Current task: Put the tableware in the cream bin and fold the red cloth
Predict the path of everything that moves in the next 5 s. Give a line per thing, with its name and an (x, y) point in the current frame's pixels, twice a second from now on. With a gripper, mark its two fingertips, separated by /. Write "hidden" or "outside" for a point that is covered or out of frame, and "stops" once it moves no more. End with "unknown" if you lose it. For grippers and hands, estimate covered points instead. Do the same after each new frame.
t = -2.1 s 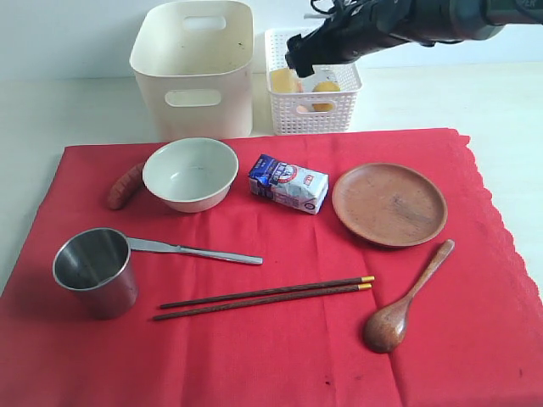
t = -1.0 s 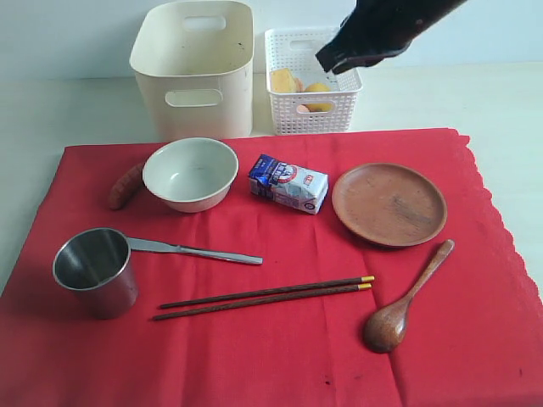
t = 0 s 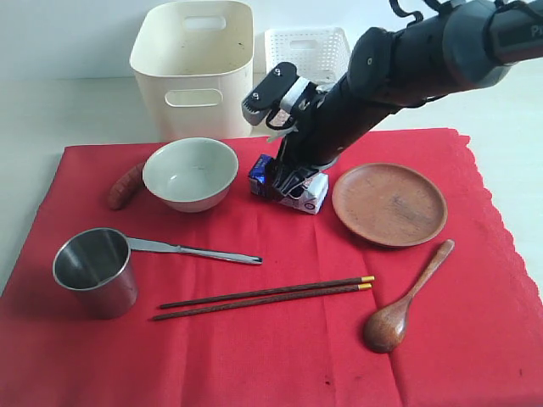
blue and white milk carton: (288, 183) (289, 181) (289, 181) (295, 132) (312, 85) (326, 49) (315, 30) (319, 34) (316, 57) (315, 70) (315, 70)
robot's right gripper: (266, 192)/(296, 155) (276, 194)/(293, 170) (276, 194)/(293, 170) (278, 169)/(295, 143) (281, 101)/(304, 76) (317, 51)/(344, 29) (298, 42)/(324, 24) (297, 36)/(335, 18) (293, 36)/(342, 19) (287, 14)/outside (311, 10)/(312, 9)

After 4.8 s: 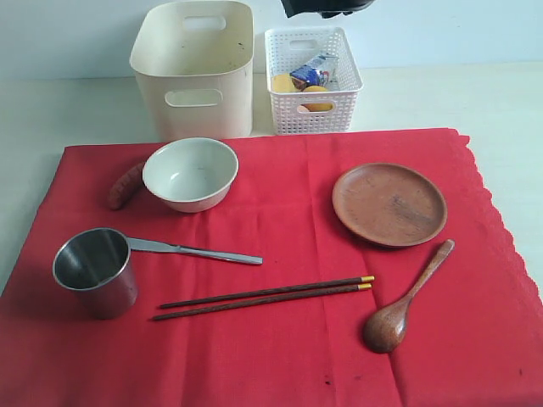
white bowl: (190, 175) (190, 175) (190, 175) (190, 175) (190, 175) (190, 175) (190, 175) (190, 175) (190, 175) (190, 175) (211, 182)
robot's right gripper: (304, 3)/outside (292, 43)/(293, 43) (233, 78)/(233, 78) (187, 77)/(187, 77) (121, 143)/(121, 143) (117, 142)/(117, 141) (123, 158)/(123, 156) (118, 185)/(133, 144) (116, 188)/(127, 146) (113, 208)/(119, 164) (121, 194)/(123, 172)

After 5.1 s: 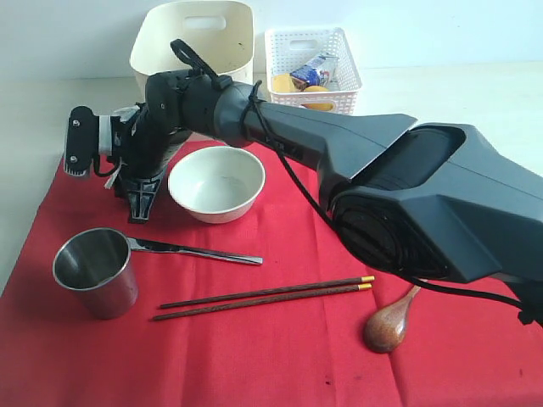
red sausage: hidden (140, 166) (146, 185) (148, 190) (148, 190) hidden hidden hidden (251, 43) (287, 29) (321, 53)
robot's right gripper: (121, 194)/(123, 172) (105, 169)/(108, 146) (103, 177)/(107, 156) (115, 196)/(119, 176) (113, 191)/(119, 171) (114, 200)/(131, 156) (137, 198)/(152, 165) (124, 148)/(133, 129) (217, 50)/(233, 39) (282, 31)/(298, 25) (309, 39)/(326, 34)

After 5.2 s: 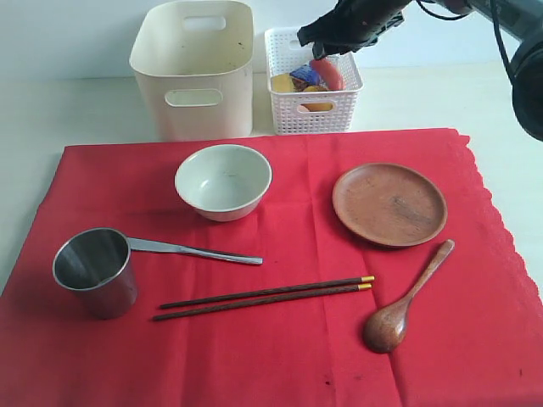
red sausage: (327, 75) (326, 88) (324, 89) (324, 89) (324, 89) hidden hidden hidden hidden hidden (324, 89)
white bowl: (223, 182) (223, 182) (223, 182) (223, 182) (223, 182) (223, 182) (220, 182) (218, 181) (211, 180) (190, 156) (167, 41)
robot's right gripper: (315, 53)/(340, 48) (366, 31)/(384, 24) (337, 48)/(337, 48) (299, 83)/(299, 83) (251, 136)/(270, 126) (245, 169)/(273, 155) (245, 164)/(249, 162) (243, 164)/(247, 162) (238, 160)/(242, 159) (210, 146)/(214, 145) (200, 9)/(204, 9)

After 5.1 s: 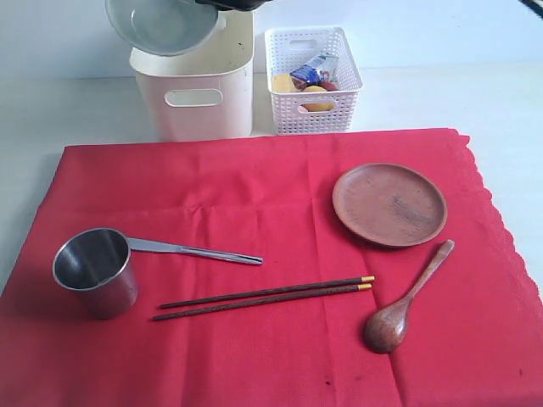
white bowl: (162, 18) (182, 36) (202, 54) (202, 83) (202, 83) (202, 83) hidden hidden hidden (202, 83) (202, 83)
steel cup: (96, 272) (96, 272) (96, 272) (96, 272) (96, 272) (96, 272) (96, 272) (107, 272) (98, 255) (110, 164) (155, 11)
robot's right gripper: outside (209, 16)/(213, 15) (197, 19)/(226, 15) (186, 33)/(217, 20) (162, 72)/(167, 69) (118, 170)/(130, 150) (99, 243)/(117, 207) (105, 249)/(109, 242) (104, 247)/(106, 243) (90, 148)/(93, 144) outside

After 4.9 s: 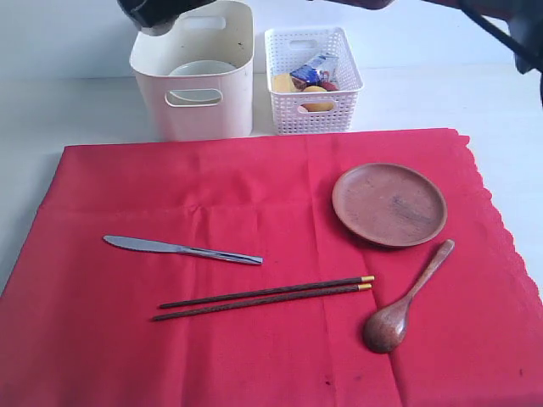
steel cup: (148, 3) (180, 39) (198, 67) (204, 73) stops
brown wooden plate: (389, 204) (389, 204) (389, 204) (389, 204) (389, 204) (389, 204) (387, 204) (373, 204) (359, 204) (343, 205) (319, 207)
robot's right gripper: outside (187, 18)/(192, 14) (178, 45)/(207, 24) (159, 17)/outside outside outside (416, 153)/(452, 141) (403, 199)/(436, 188) (415, 189)/(420, 188) (373, 177)/(375, 176) (359, 183)/(361, 183)

